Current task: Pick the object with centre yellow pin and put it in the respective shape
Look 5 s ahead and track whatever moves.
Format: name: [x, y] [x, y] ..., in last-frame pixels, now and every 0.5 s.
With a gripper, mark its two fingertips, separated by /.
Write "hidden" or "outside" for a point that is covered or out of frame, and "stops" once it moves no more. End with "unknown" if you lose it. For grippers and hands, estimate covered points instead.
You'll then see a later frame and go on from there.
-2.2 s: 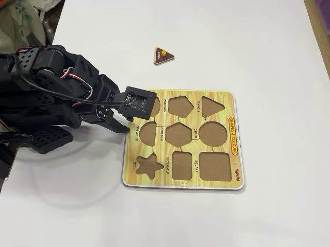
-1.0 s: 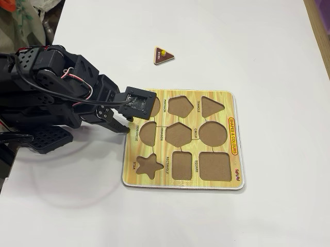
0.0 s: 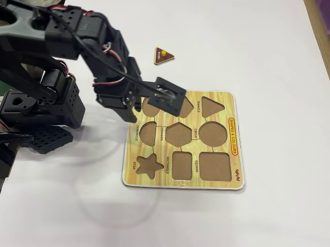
gripper: [139, 114]/[135, 122] [145, 82]/[142, 88] [150, 59]/[149, 65] [158, 47]/[157, 53] [162, 50]/[161, 55] stops

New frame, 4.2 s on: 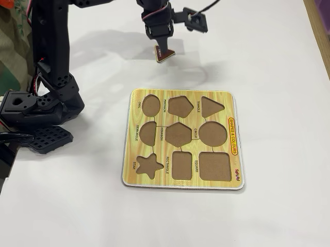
brown triangle piece with yellow pin: [163, 53] [163, 53] [163, 52] [166, 54] [178, 59] [193, 71] [200, 83] [207, 90] [213, 97] [218, 103] [215, 105]
gripper: [163, 49]/[164, 54] [163, 50]/[163, 56] [163, 50]/[163, 53] [164, 50]/[164, 53] [176, 57]/[176, 60] [193, 69]/[191, 73] [199, 81]/[198, 84] [203, 94]/[202, 97] [214, 92]/[214, 95] [215, 100]/[215, 103] [214, 102]/[214, 106]

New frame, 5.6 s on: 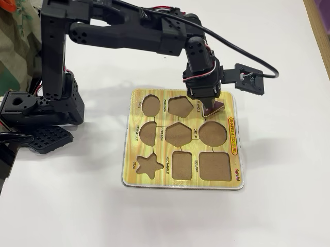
gripper: [209, 102]/[209, 106] [209, 99]/[209, 103] [216, 97]/[216, 101] [211, 99]/[211, 102] [212, 103]/[212, 106] [212, 103]/[212, 106] [212, 103]/[212, 106] [212, 100]/[212, 104] [211, 101]/[210, 105] [207, 103]/[207, 106] [208, 103]/[208, 106]

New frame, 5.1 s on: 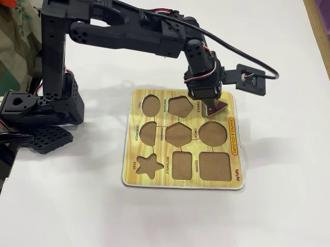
gripper: [213, 101]/[212, 105] [213, 101]/[213, 105] [210, 103]/[209, 106] [210, 102]/[210, 105] [210, 102]/[209, 120] [207, 91]/[206, 112] [182, 90]/[179, 110] [160, 94]/[157, 116] [159, 105]/[153, 128] [152, 117]/[146, 138] [132, 123]/[125, 143]

